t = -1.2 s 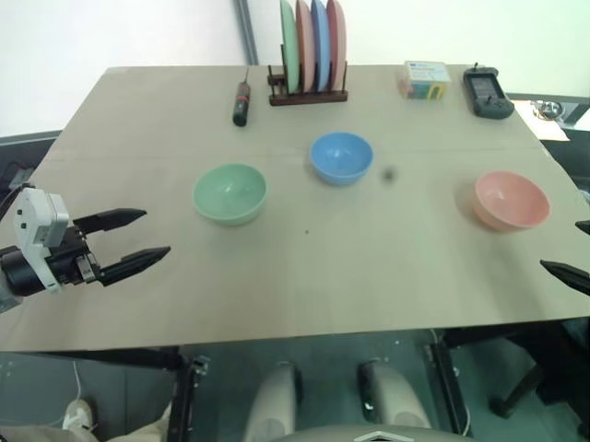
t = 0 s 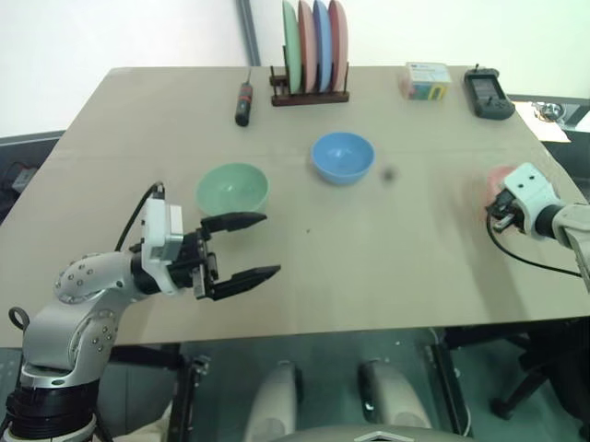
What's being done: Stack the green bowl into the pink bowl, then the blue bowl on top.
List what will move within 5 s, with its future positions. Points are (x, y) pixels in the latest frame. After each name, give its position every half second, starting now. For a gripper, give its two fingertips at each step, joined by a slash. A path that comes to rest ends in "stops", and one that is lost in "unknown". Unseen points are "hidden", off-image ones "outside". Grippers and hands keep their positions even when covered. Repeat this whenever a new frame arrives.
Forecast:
pink bowl: (522, 195) (447, 198) (357, 207) (357, 207) (359, 208) (362, 209) stops
green bowl: (231, 193) (231, 193) (231, 193) (229, 192) (244, 184) (304, 176) (356, 188) (364, 202) stops
blue bowl: (341, 158) (341, 158) (341, 158) (341, 158) (344, 158) (348, 157) (348, 157) (349, 157) (353, 153) (354, 141) (364, 147)
left gripper: (267, 216)/(281, 267) (250, 207)/(272, 250) (229, 197)/(259, 230) (235, 197)/(253, 216) (260, 201)/(266, 209) (311, 204)/(316, 210) (337, 187)/(341, 198) (317, 145)/(321, 164) (334, 164)/(337, 171) (336, 162)/(338, 168) (337, 172)/(338, 178)
right gripper: (492, 202)/(486, 208) (427, 210)/(416, 227) (351, 218)/(334, 250) (354, 186)/(333, 231) (369, 188)/(346, 235) (429, 215)/(398, 257) (483, 228)/(441, 268) (469, 216)/(425, 255) (455, 206)/(413, 245) (463, 205)/(420, 243) (491, 227)/(445, 266)

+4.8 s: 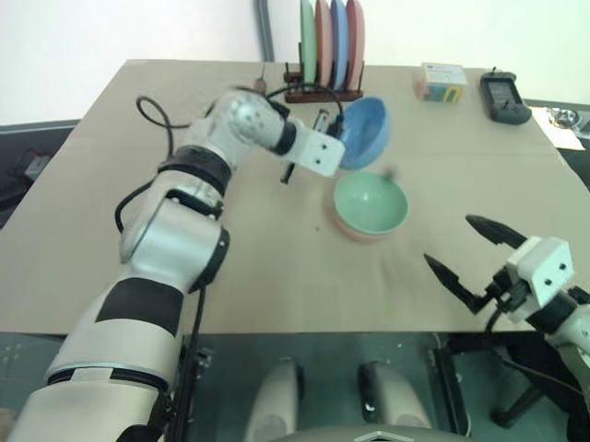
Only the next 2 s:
blue bowl: (360, 134) (371, 168) (365, 200) stops
left gripper: (336, 159)/(338, 165) (339, 192)/(337, 197) (312, 188)/(311, 213) (255, 226)/(271, 261) (254, 233)/(272, 269)
right gripper: (466, 216)/(424, 254) (530, 243)/(477, 284) (498, 223)/(457, 268) (485, 204)/(459, 241) (480, 191)/(456, 231)

